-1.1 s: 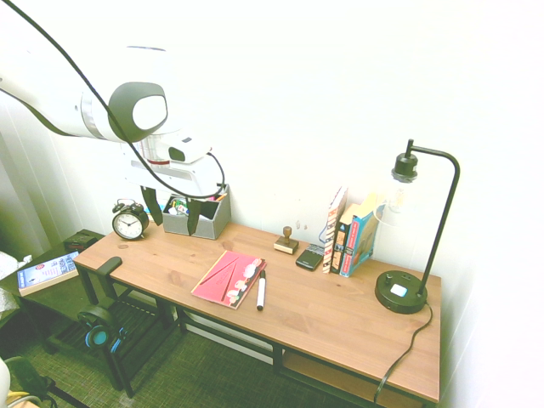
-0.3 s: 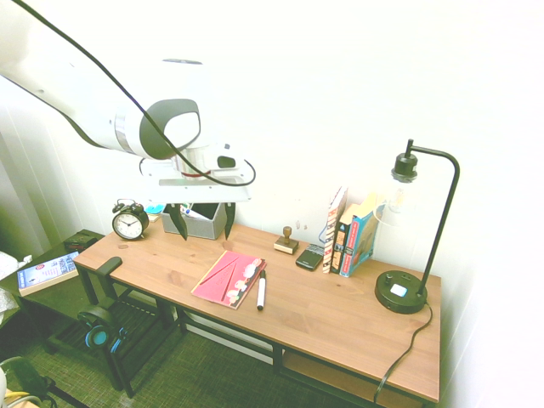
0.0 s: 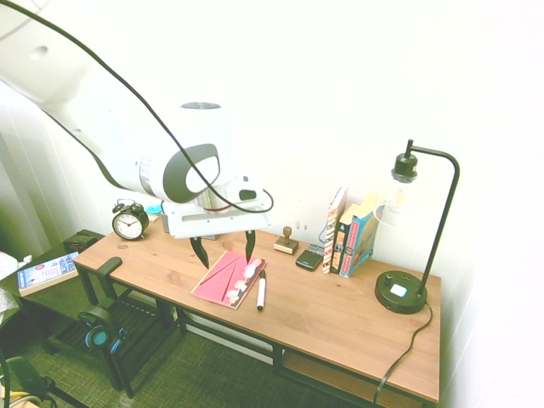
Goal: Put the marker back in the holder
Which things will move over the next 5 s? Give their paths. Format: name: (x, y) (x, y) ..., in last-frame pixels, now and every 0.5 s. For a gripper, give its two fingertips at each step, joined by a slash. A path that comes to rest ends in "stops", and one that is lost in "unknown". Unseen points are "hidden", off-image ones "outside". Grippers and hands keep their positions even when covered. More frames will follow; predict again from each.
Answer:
black and white marker: (262, 290) (262, 290) (262, 290) (262, 290) (263, 289) (255, 277) (211, 224) (176, 183) (171, 191) (181, 196) (188, 199)
gripper: (246, 258)/(209, 262) (266, 293)/(230, 297) (274, 293)/(241, 298) (278, 294)/(250, 298) (272, 297)/(256, 299) (268, 294)/(262, 294) (212, 228)/(209, 227) (169, 180)/(167, 179) (164, 190)/(163, 188) (176, 201)/(175, 200) (185, 205)/(185, 204)

